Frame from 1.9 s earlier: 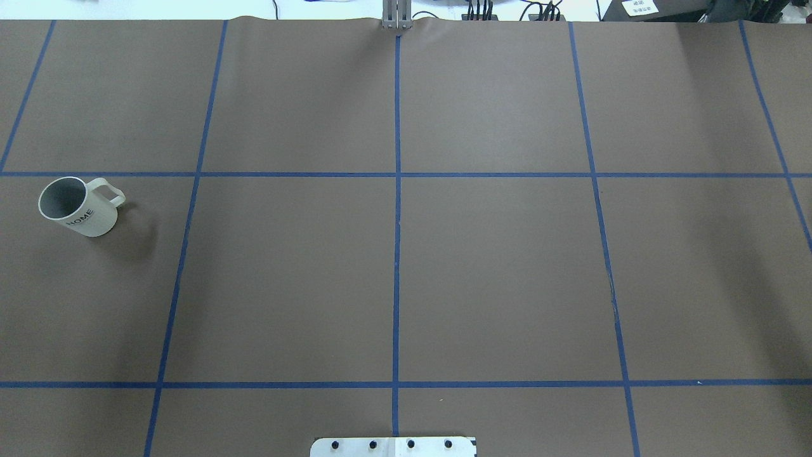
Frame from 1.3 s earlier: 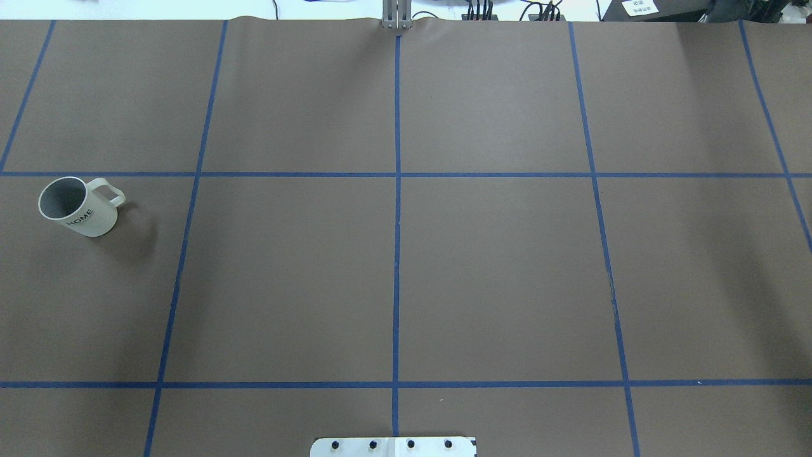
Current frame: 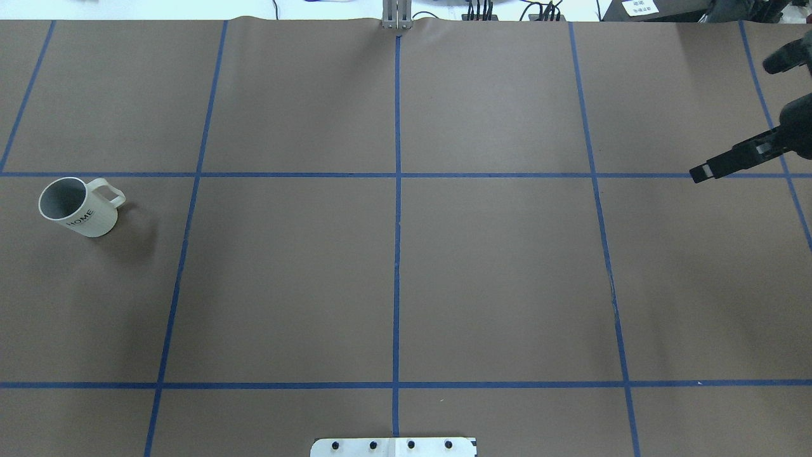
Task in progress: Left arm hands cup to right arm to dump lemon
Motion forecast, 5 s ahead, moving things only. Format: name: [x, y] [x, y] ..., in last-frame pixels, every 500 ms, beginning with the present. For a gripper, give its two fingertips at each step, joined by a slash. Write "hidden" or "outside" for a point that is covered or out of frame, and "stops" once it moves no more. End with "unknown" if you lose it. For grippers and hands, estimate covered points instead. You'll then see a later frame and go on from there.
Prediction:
white HOME mug: [80, 207] [80, 207] [80, 207] [80, 207] [81, 206] [85, 203] [97, 177] [172, 100] [268, 118] [347, 135] [377, 150]
robot's left gripper: outside outside outside/[37, 198] [9, 199]/[50, 201] [41, 202]/[63, 203] [54, 200]/[56, 200] [63, 178]/[65, 178] [141, 114]/[142, 112] [260, 127]/[261, 125] [324, 155]/[325, 153] [347, 167]/[349, 165]
robot's right gripper: [689, 178]/[726, 161] [598, 200]/[641, 184] [583, 206]/[627, 190] [583, 207]/[627, 190] [582, 207]/[626, 190] [571, 202]/[614, 184] [531, 193]/[569, 169] [455, 199]/[489, 162] [400, 186]/[442, 146] [380, 188]/[427, 150] [375, 200]/[423, 160]

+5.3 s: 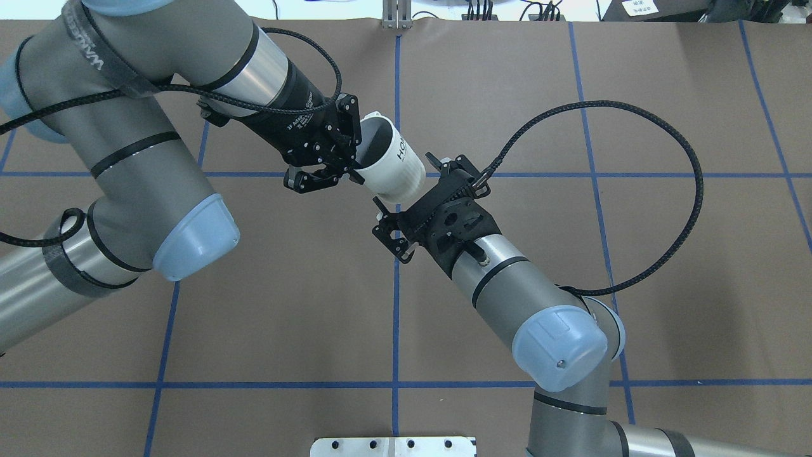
white HOME mug: [388, 159] [398, 166] [408, 171] [409, 171] [409, 171] [419, 174] [449, 161] [502, 138] [589, 129] [677, 121] [766, 143]
robot's left gripper: [359, 177]/[360, 174] [368, 184]/[369, 182] [381, 192]/[382, 190] [384, 194]/[386, 191] [379, 202]/[395, 177] [315, 189]/[356, 138] [228, 167]/[273, 126] [121, 158]/[170, 138] [12, 144]/[63, 154] outside/[19, 159] outside/[18, 160]
robot's right gripper: [377, 199]/[425, 158] [382, 197]/[429, 156] [383, 198]/[430, 156] [383, 197]/[428, 157] [385, 194]/[427, 157] [399, 197]/[440, 161] [434, 192]/[473, 159] [471, 148]/[510, 119] [535, 99]/[576, 73] [625, 118]/[666, 96] [736, 159]/[775, 147]

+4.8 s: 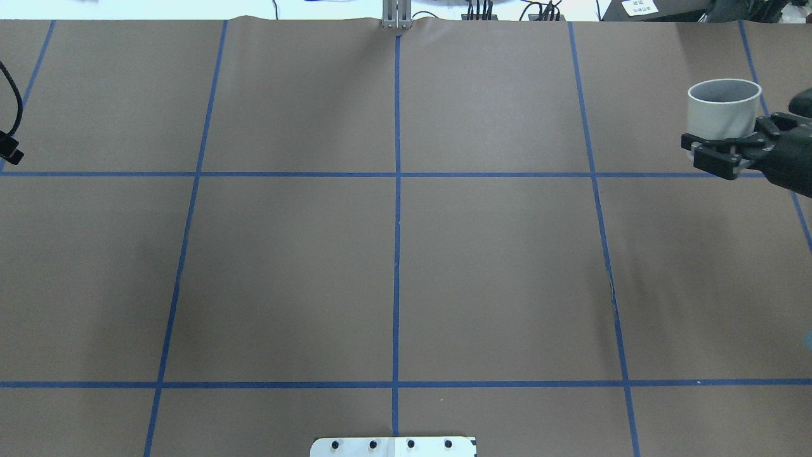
white HOME mug: [722, 117] [799, 163] hidden hidden hidden hidden hidden hidden hidden hidden hidden
robot's right gripper: [683, 139]/[725, 121] [790, 177]/outside outside outside outside outside outside outside outside outside outside

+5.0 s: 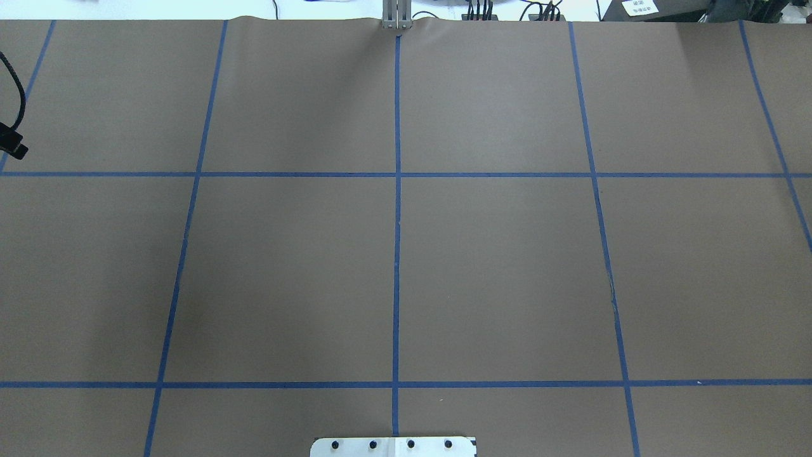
white HOME mug: hidden hidden hidden hidden hidden hidden [788, 105] [672, 88] [575, 85] [484, 86] [405, 90]
robot's left gripper: outside/[22, 154] outside/[21, 156] outside/[21, 157] outside/[20, 159] outside/[19, 160] outside/[19, 161] outside/[36, 158] [40, 127]/[88, 128] [143, 128]/[193, 116] [201, 124]/[253, 99] [272, 113]/[319, 79]
robot's right gripper: outside outside outside outside outside outside [772, 138]/[793, 107] [639, 113]/[667, 85] [544, 111]/[578, 84] [446, 114]/[485, 87] [386, 117]/[427, 92]

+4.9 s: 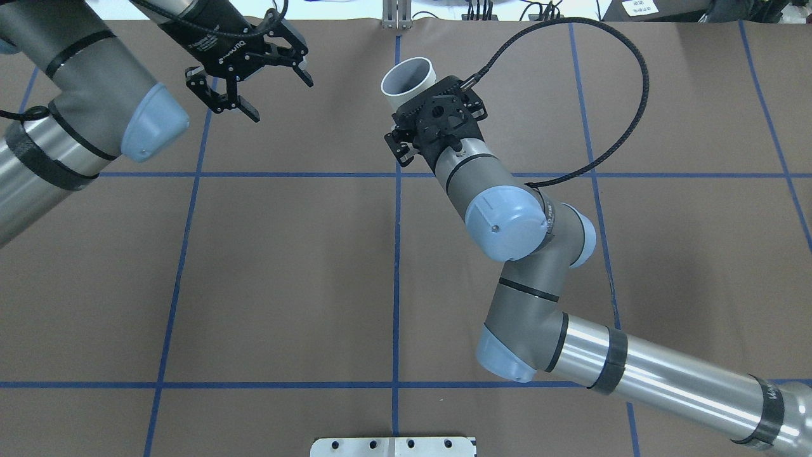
white HOME mug: [411, 88] [384, 98] [379, 108] [375, 115] [371, 118] [370, 118] [370, 117] [370, 118] [372, 122] [372, 126] [353, 127]
robot's left gripper: [261, 116]/[309, 84] [294, 111]/[338, 78] [315, 116]/[342, 96] [323, 122]/[348, 104] [332, 130]/[351, 116] [339, 135]/[351, 126] [341, 137]/[351, 131] [345, 136]/[347, 134] [346, 137]/[348, 135] [344, 137]/[346, 136] [328, 135]/[330, 134]
robot's right gripper: [395, 117]/[436, 91] [372, 126]/[412, 101] [368, 135]/[408, 110] [363, 140]/[404, 115] [358, 145]/[399, 120] [355, 144]/[397, 119] [354, 143]/[396, 118] [352, 145]/[399, 115] [354, 155]/[402, 124] [348, 172]/[401, 137] [374, 134]/[427, 98]

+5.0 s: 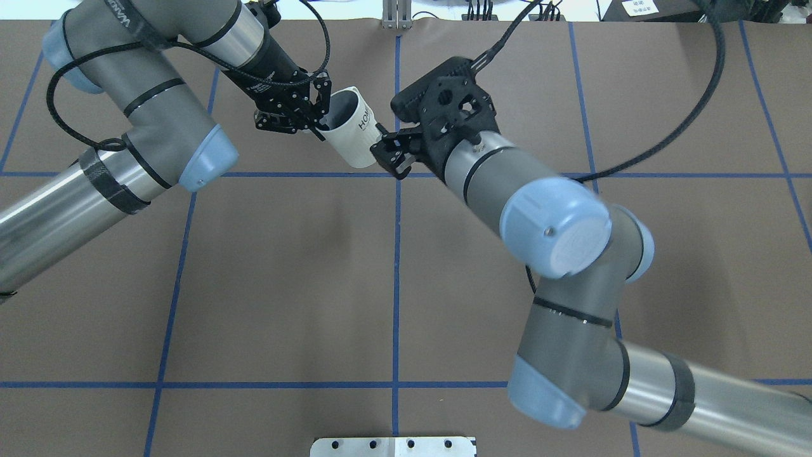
white HOME mug: [351, 127] [276, 137] [188, 151] [125, 168] [87, 182] [71, 199] stops
robot's left gripper: [325, 134]/[327, 133] [268, 133]/[270, 132] [157, 154]/[159, 154] [63, 177]/[65, 178] [37, 183]/[39, 183] [35, 186]/[40, 187] [19, 183]/[52, 188] outside outside outside outside
robot's right gripper: [380, 129]/[433, 93] [469, 103]/[519, 73] [554, 99]/[602, 73] [627, 98]/[677, 79] [705, 84]/[753, 69] [757, 94]/[804, 80] [788, 110]/outside outside outside outside outside

